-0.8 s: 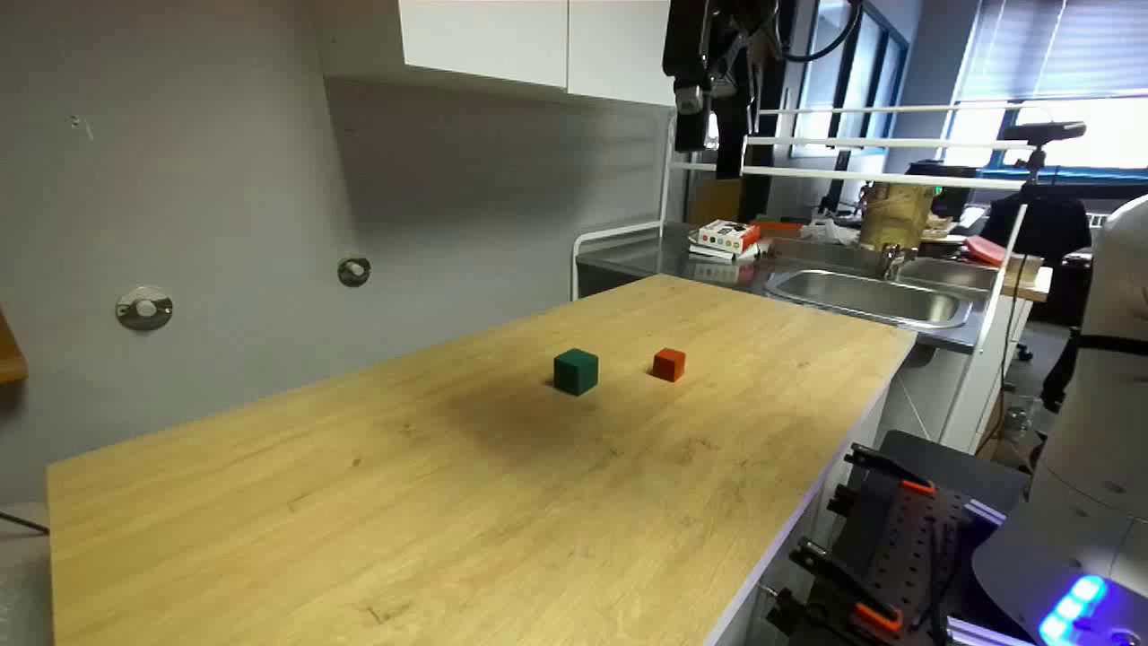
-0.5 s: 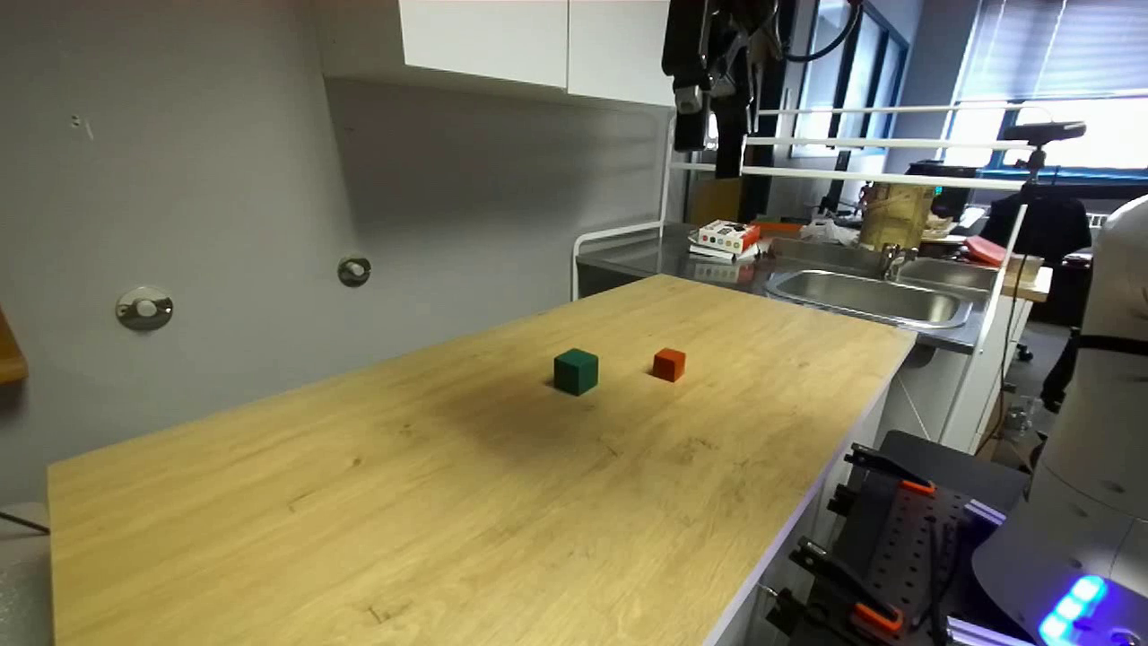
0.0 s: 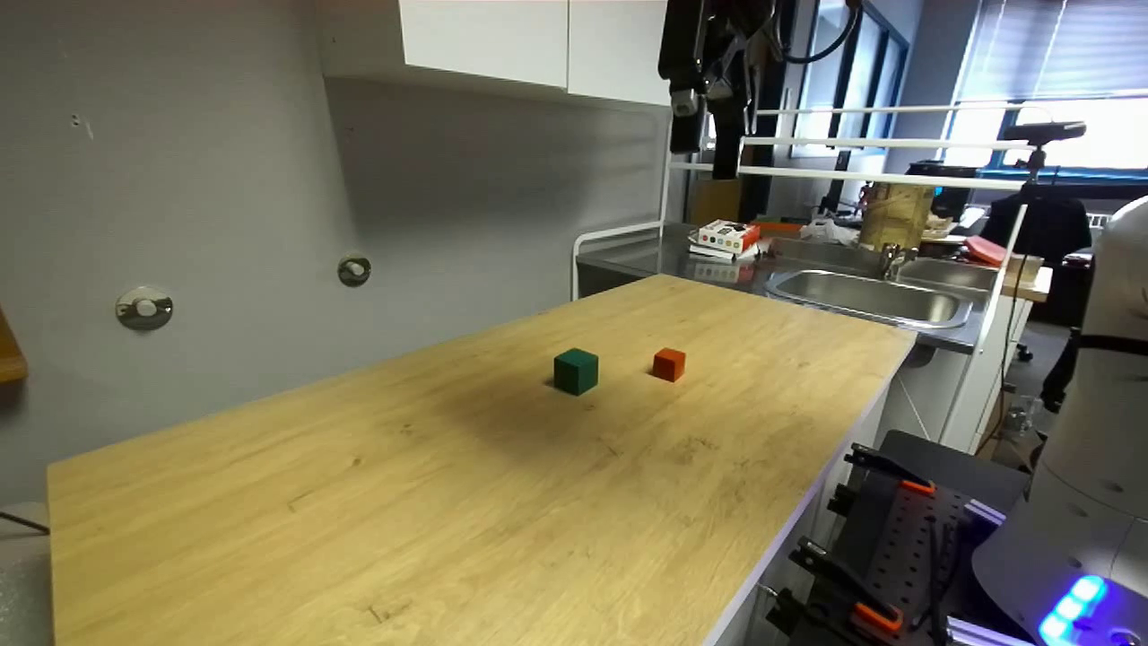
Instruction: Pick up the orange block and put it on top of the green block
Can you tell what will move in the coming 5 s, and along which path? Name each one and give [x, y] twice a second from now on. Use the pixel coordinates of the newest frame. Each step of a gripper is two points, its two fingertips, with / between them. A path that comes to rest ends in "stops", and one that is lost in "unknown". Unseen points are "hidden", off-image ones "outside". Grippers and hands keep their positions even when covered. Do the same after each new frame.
orange block: [669, 364] [669, 364] [669, 364] [669, 364] [669, 364] [669, 364] [669, 364] [669, 363] [648, 337] [625, 332] [604, 337]
gripper: [722, 177]/[685, 153] [693, 203]/[644, 185] [694, 253]/[644, 241] [702, 300]/[652, 292] [701, 326]/[649, 319] [689, 340]/[637, 335] [695, 356]/[643, 355] [685, 370]/[657, 370] [662, 346]/[638, 346] [623, 323]/[599, 324] [602, 344]/[577, 347]

